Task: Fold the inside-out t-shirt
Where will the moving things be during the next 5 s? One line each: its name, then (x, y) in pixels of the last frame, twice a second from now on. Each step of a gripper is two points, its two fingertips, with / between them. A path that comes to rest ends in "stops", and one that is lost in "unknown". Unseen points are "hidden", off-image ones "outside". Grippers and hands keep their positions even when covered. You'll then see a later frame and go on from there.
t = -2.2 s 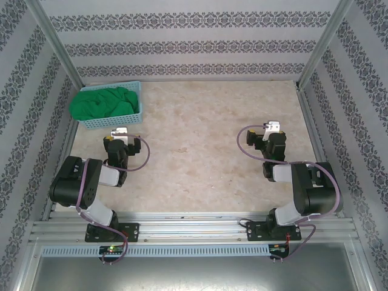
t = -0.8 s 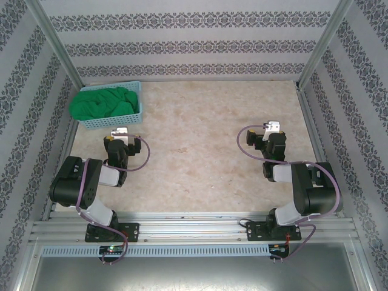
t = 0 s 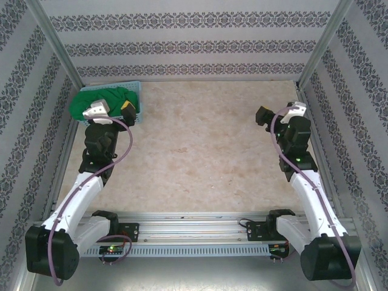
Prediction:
green t-shirt: (104, 104) (104, 104) (103, 104) (102, 104) (104, 100) (107, 94) (130, 71) (178, 72) (200, 105) (198, 151) (198, 151)
robot's left gripper: (104, 108)/(127, 103) (119, 101)/(138, 93) (104, 106)/(122, 98) (100, 116)/(114, 108) (105, 112)/(107, 111) (94, 84)/(96, 82) (117, 60)/(120, 59) (164, 31)/(168, 31) (198, 118)/(202, 119) (170, 133)/(188, 134) (178, 143)/(187, 143)
robot's right gripper: (263, 108)/(284, 114) (254, 120)/(272, 129) (245, 128)/(263, 135) (247, 132)/(266, 139) (249, 135)/(268, 143) (250, 134)/(269, 142) (249, 138)/(268, 147) (251, 139)/(269, 148) (247, 142)/(265, 150) (221, 158)/(240, 161) (209, 149)/(223, 150)

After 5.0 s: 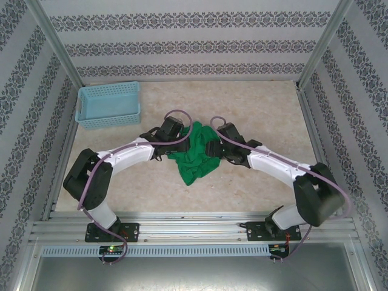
green t-shirt: (198, 151) (197, 151) (218, 155) (210, 161) (208, 162) (207, 164) (207, 163) (207, 150) (206, 153) (204, 164) (205, 162)
robot's left gripper: (179, 143)/(187, 143) (177, 132)/(177, 132) (159, 127)/(159, 127) (150, 136)/(150, 136) (143, 153)/(143, 152) (142, 156)/(142, 156) (143, 157)/(143, 157) (139, 113)/(139, 113) (147, 159)/(147, 159) stops
robot's right gripper: (209, 149)/(223, 150) (225, 143)/(225, 143) (250, 144)/(251, 145) (222, 162)/(222, 162) (218, 139)/(233, 140) (201, 141)/(215, 141) (207, 140)/(207, 140) (240, 111)/(240, 111) (222, 166)/(234, 166) (218, 155)/(230, 156) (213, 157)/(214, 158)

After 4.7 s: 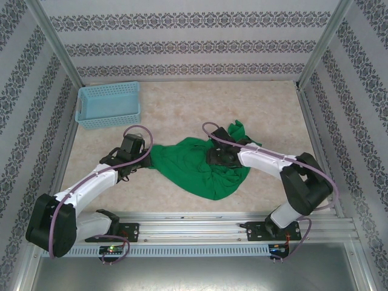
green t-shirt: (206, 163) (205, 161) (205, 159) (204, 159) (204, 159) (208, 150) (214, 135) (209, 147) (214, 121) (214, 139) (211, 154)
robot's left gripper: (146, 157)/(146, 157) (143, 153)/(143, 153) (141, 139)/(141, 139) (142, 147)/(142, 147) (142, 148)/(142, 148) (141, 142)/(141, 142) (115, 113)/(115, 113) (127, 95)/(127, 95) (115, 86)/(115, 86) (104, 81)/(105, 81) (147, 91)/(147, 91)
robot's right gripper: (210, 158)/(222, 159) (221, 150)/(221, 150) (224, 134)/(225, 134) (208, 146)/(221, 143) (223, 160)/(232, 159) (240, 144)/(241, 144) (311, 116)/(311, 116) (291, 111)/(292, 111) (311, 101)/(311, 102) (340, 107)/(341, 107) (280, 106)/(281, 106)

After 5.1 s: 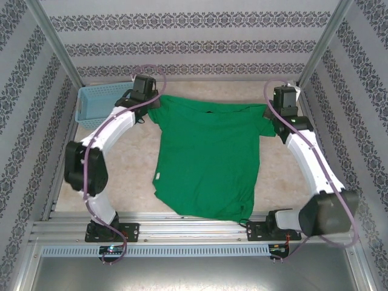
green t-shirt: (210, 156) (210, 146) (210, 143) (210, 144) (210, 144) (211, 140) stops
robot's left gripper: (150, 98)/(150, 98) (151, 91)/(151, 91) (144, 78)/(159, 75) (166, 108)/(180, 107) (169, 139)/(182, 138) (171, 129)/(184, 126) (181, 138)/(198, 141) (194, 175)/(205, 186) (193, 173)/(202, 183) (197, 174)/(202, 179) (197, 179)/(203, 185)
robot's right gripper: (278, 107)/(279, 108) (273, 98)/(274, 98) (265, 84)/(278, 89) (245, 113)/(258, 117) (241, 145)/(251, 151) (244, 128)/(254, 134) (247, 133)/(259, 140) (245, 164)/(257, 171) stops

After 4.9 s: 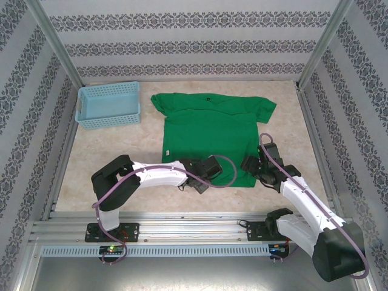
robot's left gripper: (199, 177)/(203, 183) (195, 178)/(203, 186) (198, 176)/(203, 181) (201, 178)/(208, 187) (210, 179)/(216, 187) (211, 179)/(215, 185) (210, 178)/(213, 182) (210, 177)/(215, 183) (215, 176)/(221, 182) stops

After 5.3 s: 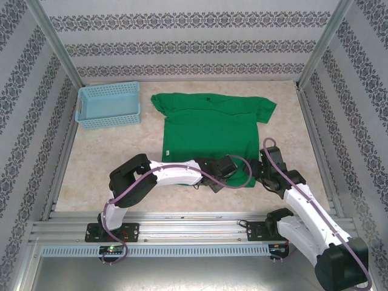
green t-shirt: (211, 138) (211, 137) (212, 136) (212, 134) (211, 132) (211, 128) (212, 124) (213, 121) (212, 129) (209, 143) (206, 158)
robot's left gripper: (216, 178)/(218, 180) (215, 158)/(215, 158) (221, 145)/(221, 145) (218, 130)/(218, 130) (213, 119)/(213, 119) (214, 114)/(214, 114) (217, 114)/(217, 114) (215, 107)/(215, 107) (208, 101)/(209, 101) (181, 86)/(181, 86) (173, 107)/(173, 107)
robot's right gripper: (247, 167)/(261, 174) (236, 167)/(249, 172) (210, 168)/(223, 169) (199, 144)/(212, 145) (193, 143)/(206, 143) (196, 139)/(210, 138) (203, 129)/(217, 132) (202, 127)/(217, 131) (206, 131)/(208, 132) (199, 148)/(199, 148) (217, 145)/(217, 145)

